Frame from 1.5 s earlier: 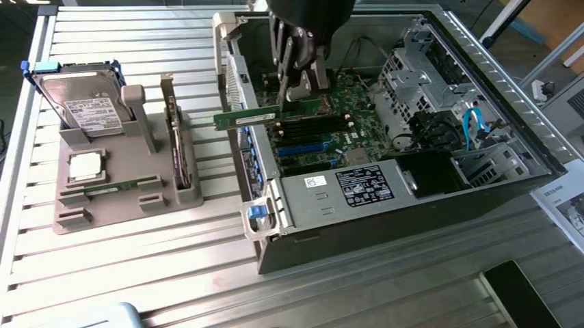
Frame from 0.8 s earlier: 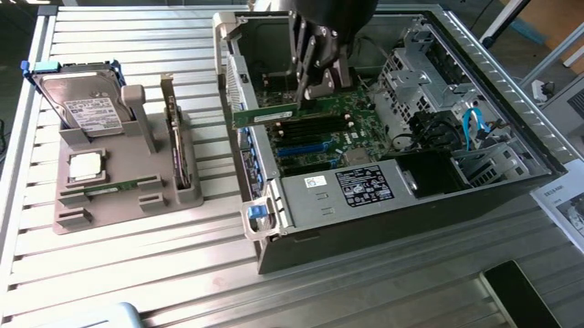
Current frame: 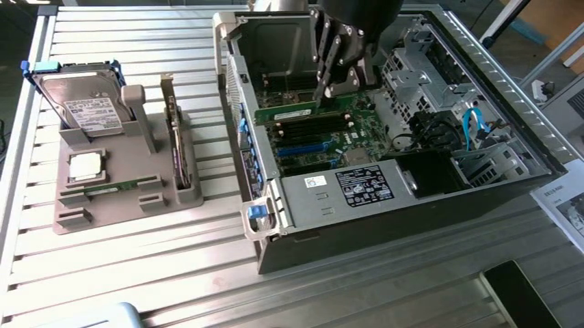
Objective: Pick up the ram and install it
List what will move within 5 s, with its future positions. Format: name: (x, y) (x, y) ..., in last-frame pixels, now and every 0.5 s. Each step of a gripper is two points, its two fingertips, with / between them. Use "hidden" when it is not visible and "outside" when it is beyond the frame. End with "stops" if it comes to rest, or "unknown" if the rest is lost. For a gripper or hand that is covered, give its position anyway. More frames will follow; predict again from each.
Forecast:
green RAM stick: (306, 109) (314, 108) (323, 108) (331, 107) (340, 106) (348, 105) (354, 104) stops
gripper: (281, 151)/(281, 152) (291, 151)/(291, 152) (302, 151)/(302, 153) (312, 152)/(312, 153) (323, 152)/(324, 153) (333, 152)/(333, 153) (338, 152)/(339, 153) stops

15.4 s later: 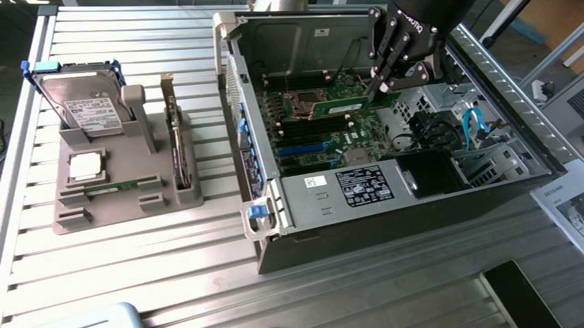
green RAM stick: (356, 104) (356, 103) (354, 102) (351, 96) (348, 91) (347, 88) (344, 84) (343, 82) (342, 81) (340, 78) (339, 76)
gripper: (339, 152)/(340, 154) (339, 151)/(340, 152) (339, 149)/(339, 150) (338, 145)/(338, 146) (337, 140)/(337, 141) (336, 136)/(337, 137) (336, 132)/(336, 133) (335, 131)/(336, 132) stops

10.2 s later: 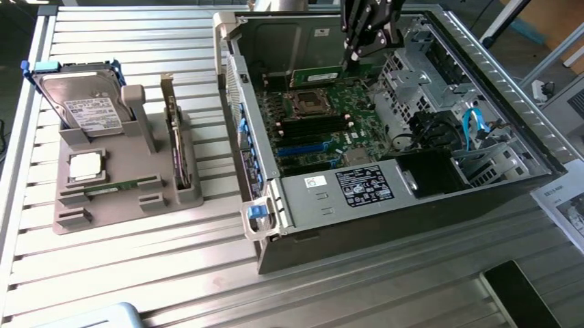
green RAM stick: (331, 74) (331, 74) (331, 74) (330, 75) (330, 75) (330, 77) (329, 79) (328, 80) (328, 82) stops
gripper: (330, 123)/(331, 124) (330, 123)/(331, 124) (330, 123)/(331, 124) (330, 125)/(330, 126) (330, 126)/(330, 127) (329, 128)/(330, 129) (329, 130)/(329, 131) (329, 131)/(329, 132) (328, 133)/(329, 134) stops

